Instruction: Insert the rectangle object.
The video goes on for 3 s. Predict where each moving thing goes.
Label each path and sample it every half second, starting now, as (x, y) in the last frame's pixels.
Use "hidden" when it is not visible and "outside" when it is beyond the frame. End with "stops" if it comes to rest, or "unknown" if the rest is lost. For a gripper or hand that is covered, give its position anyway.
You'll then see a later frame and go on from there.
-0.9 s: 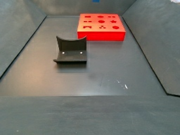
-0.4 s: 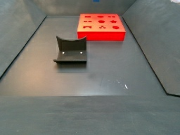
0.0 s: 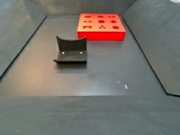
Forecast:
blue rectangular peg: hidden (91, 1) (85, 3) (82, 6) (86, 8) (87, 8) (87, 8)

